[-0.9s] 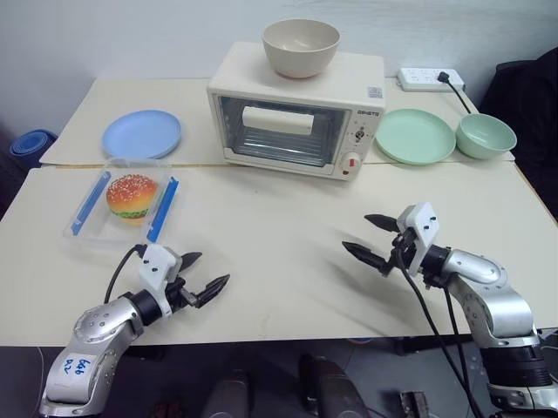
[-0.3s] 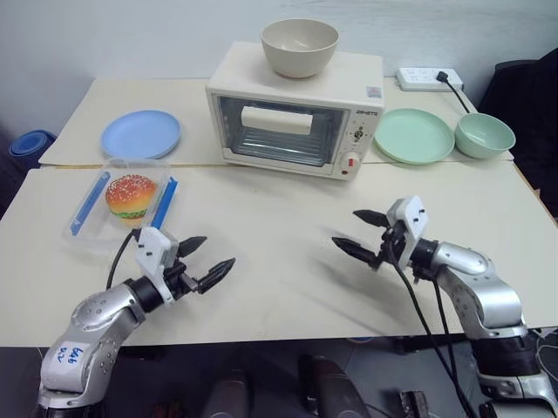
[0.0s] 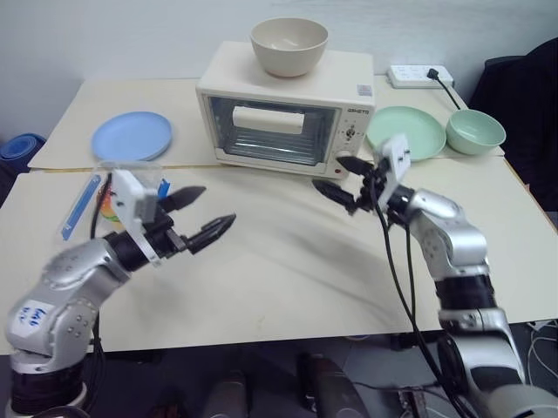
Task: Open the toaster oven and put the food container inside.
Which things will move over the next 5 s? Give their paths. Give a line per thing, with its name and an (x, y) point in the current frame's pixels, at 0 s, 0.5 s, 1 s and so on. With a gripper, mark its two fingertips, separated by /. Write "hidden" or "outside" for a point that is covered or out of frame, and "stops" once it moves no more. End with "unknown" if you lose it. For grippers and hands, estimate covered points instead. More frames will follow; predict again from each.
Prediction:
glass toaster oven door with white handle: (278, 133) (278, 133) (278, 133) (274, 143) (271, 154) (267, 168) (265, 188) stops
left gripper: (207, 187)/(236, 215) (152, 141)/(189, 170) (150, 138)/(188, 165) (178, 137)/(203, 157) (206, 137)/(218, 149) (228, 148)/(230, 152) (233, 191)/(233, 194) (193, 192)/(210, 199) (146, 221)/(153, 230) (94, 223)/(105, 232) (92, 226)/(100, 233)
right gripper: (336, 159)/(312, 180) (301, 132)/(276, 153) (292, 122)/(265, 146) (300, 148)/(276, 175) (308, 174)/(286, 203) (323, 202)/(305, 234) (335, 192)/(316, 228) (327, 177)/(312, 215) (307, 179)/(300, 219) (303, 181)/(295, 219) (311, 183)/(298, 219)

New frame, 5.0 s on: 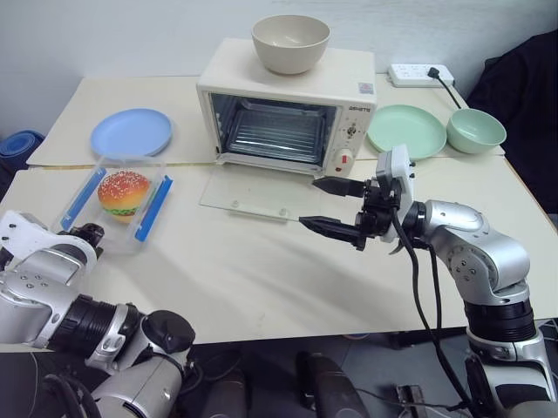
glass toaster oven door with white handle: (264, 192) (264, 192) (264, 192) (264, 192) (264, 192) (264, 192) (264, 192) (264, 192) (264, 192) (264, 192) (270, 161)
clear food container with blue clips: (118, 203) (119, 197) (205, 189) (261, 175) (264, 172) (268, 157) (272, 142) (274, 127) stops
toy hamburger: (124, 195) (130, 188) (214, 185) (267, 176) (274, 172) (277, 155) (281, 137) (283, 120) (284, 124) stops
left gripper: (92, 226)/(100, 233) (80, 216)/(85, 220) (163, 182)/(165, 187) (215, 154)/(215, 158) (210, 140)/(212, 144) (225, 140)/(226, 143) (241, 140)/(241, 143) (247, 136)/(247, 139) (185, 153)/(197, 175) (134, 164)/(156, 199) (130, 155)/(154, 191)
right gripper: (311, 183)/(298, 219) (319, 183)/(309, 220) (338, 186)/(322, 220) (355, 188)/(335, 220) (355, 192)/(333, 220) (335, 176)/(321, 196) (315, 160)/(308, 171) (300, 146)/(299, 151) (306, 193)/(306, 197) (308, 227)/(308, 230) (331, 192)/(328, 199)

